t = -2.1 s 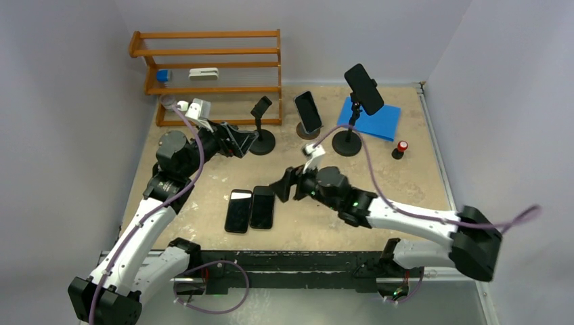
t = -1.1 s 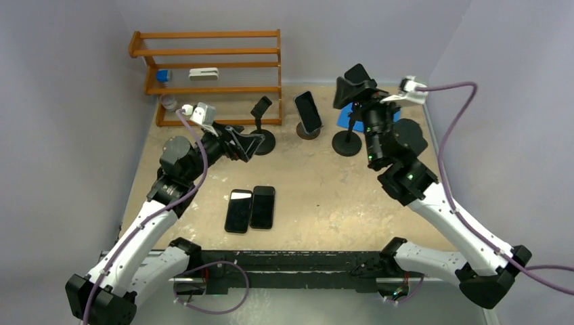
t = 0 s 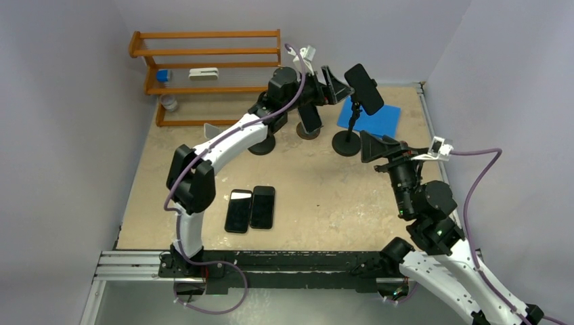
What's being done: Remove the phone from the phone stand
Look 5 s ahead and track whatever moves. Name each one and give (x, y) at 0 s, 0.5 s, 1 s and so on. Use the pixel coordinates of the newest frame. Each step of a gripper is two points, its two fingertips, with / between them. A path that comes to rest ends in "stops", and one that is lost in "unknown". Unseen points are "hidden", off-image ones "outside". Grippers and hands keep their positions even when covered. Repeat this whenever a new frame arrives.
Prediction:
black smartphone: (364, 89) (364, 89) (364, 89) (364, 89) (365, 90) (357, 102) (348, 114) (337, 130) (313, 157) (303, 162) (302, 163)
black clamp phone stand: (352, 124) (352, 124) (352, 124) (352, 124) (352, 124) (345, 136) (337, 149) (327, 164) (307, 186) (301, 189) (300, 189)
robot's left gripper: (336, 90)/(353, 90) (349, 87)/(363, 84) (354, 94)/(368, 90) (358, 96)/(366, 94) (359, 97)/(364, 95) (359, 97)/(363, 96) (348, 110)/(352, 109) (331, 135)/(334, 134) (305, 162)/(308, 163) (294, 167)/(297, 170) (293, 167)/(296, 171)
robot's right gripper: (362, 130)/(383, 134) (368, 129)/(388, 132) (370, 131)/(391, 134) (370, 131)/(391, 134) (371, 132)/(392, 135) (372, 133)/(394, 135) (376, 131)/(398, 133) (362, 128)/(384, 129) (341, 127)/(364, 125) (332, 136)/(355, 134) (320, 154)/(341, 141)

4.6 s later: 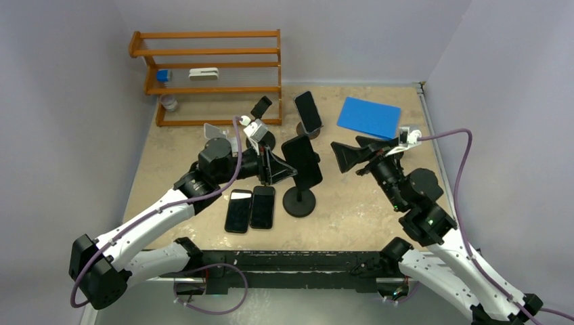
robot's left gripper: (294, 167)/(296, 170) (294, 168)/(296, 171) (298, 170)/(300, 172) (296, 171)/(299, 172) (290, 174)/(298, 177) (268, 157)/(283, 167) (261, 126)/(282, 140) (256, 128)/(279, 143) (263, 133)/(283, 149) stops
robot's right gripper: (333, 141)/(355, 136) (317, 157)/(337, 144) (320, 159)/(340, 145) (321, 160)/(341, 146) (320, 162)/(340, 148) (322, 145)/(344, 136) (308, 160)/(334, 145) (306, 175)/(332, 159) (302, 181)/(326, 162) (298, 184)/(322, 165) (297, 182)/(320, 163)

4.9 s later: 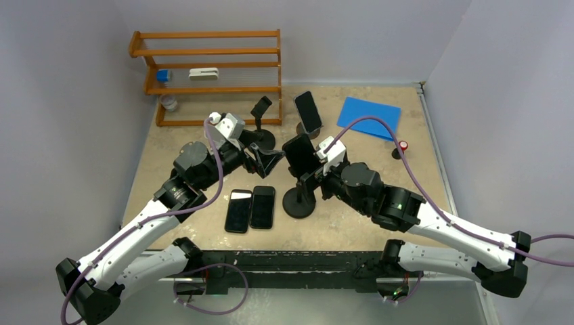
robot's left gripper: (264, 134)/(284, 152) (265, 135)/(285, 152) (267, 138)/(286, 155) (273, 152)/(288, 165) (285, 164)/(296, 172) (296, 168)/(299, 170) stops

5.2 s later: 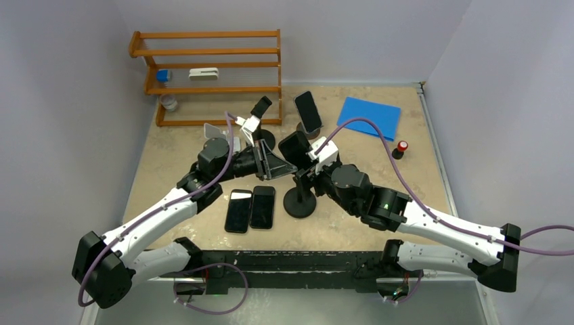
robot's left gripper: (294, 168)/(296, 168) (288, 173)/(293, 174) (290, 165)/(294, 169) (292, 166)/(295, 169) (295, 170)/(296, 171) (291, 172)/(292, 174) (289, 172)/(290, 174) (289, 170)/(289, 172) (290, 169)/(290, 171) (287, 174)/(289, 178) (264, 149)/(274, 159)
robot's right gripper: (296, 175)/(316, 160) (296, 176)/(315, 161) (295, 177)/(314, 163) (295, 178)/(314, 163) (295, 177)/(315, 163) (293, 180)/(313, 166) (294, 181)/(314, 168) (294, 185)/(313, 172) (293, 188)/(310, 173) (294, 184)/(311, 168) (295, 172)/(313, 155)

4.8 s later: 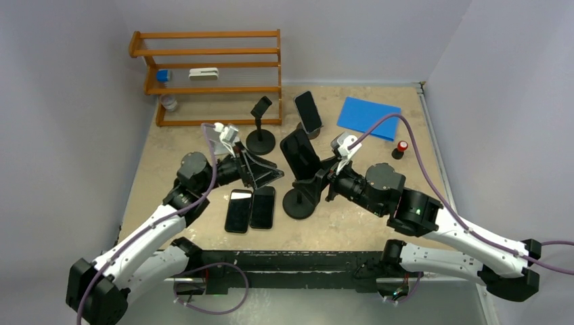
black smartphone: (301, 155) (296, 144) (290, 133) (287, 125) (287, 125) (286, 126) (286, 126) (274, 127) (254, 131) (242, 141) (240, 145)
robot's left gripper: (276, 164)/(283, 171) (250, 122)/(264, 131) (258, 121)/(271, 131) (272, 123)/(281, 128) (279, 125)/(284, 128) (282, 128)/(284, 129) (282, 127)/(284, 128) (276, 125)/(278, 125) (247, 129)/(249, 130) (239, 144)/(243, 145) (236, 144)/(239, 145)
robot's right gripper: (295, 180)/(312, 163) (283, 156)/(304, 140) (276, 146)/(299, 132) (276, 145)/(298, 132) (275, 144)/(298, 132) (274, 145)/(297, 133) (274, 145)/(297, 133) (288, 141)/(315, 124) (305, 178)/(326, 158) (301, 188)/(319, 174) (295, 182)/(313, 171)

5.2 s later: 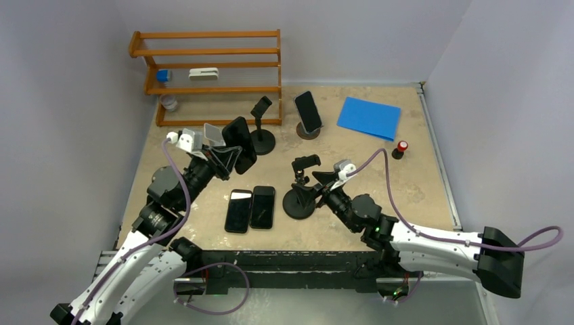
black clamp phone stand: (300, 189) (300, 189) (301, 186) (299, 174) (296, 159) (293, 146) (290, 137) (289, 133) (289, 131) stops
robot's right gripper: (293, 183)/(311, 172) (290, 182)/(305, 173) (290, 176)/(298, 172) (297, 170)/(297, 170) (301, 154)/(301, 154) (292, 128)/(293, 127) (288, 121)/(289, 120) (286, 119)/(287, 119) (287, 114)/(288, 114) stops

